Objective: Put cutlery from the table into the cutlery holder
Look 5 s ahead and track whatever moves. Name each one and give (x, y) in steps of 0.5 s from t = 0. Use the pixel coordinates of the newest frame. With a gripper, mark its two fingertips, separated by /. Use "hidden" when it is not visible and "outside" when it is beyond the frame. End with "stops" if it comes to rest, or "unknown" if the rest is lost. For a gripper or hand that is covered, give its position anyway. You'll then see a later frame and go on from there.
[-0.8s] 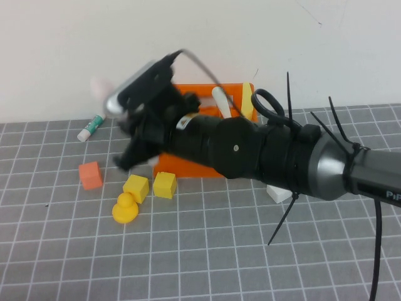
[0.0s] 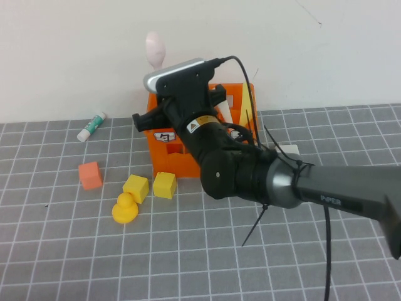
pale pink spoon: (159, 78) (166, 116) (170, 138) stops
robot's right gripper: (160, 80)/(167, 77) (145, 80)/(166, 73) (223, 69)/(228, 66) (391, 179)/(391, 179) outside outside outside outside outside outside outside

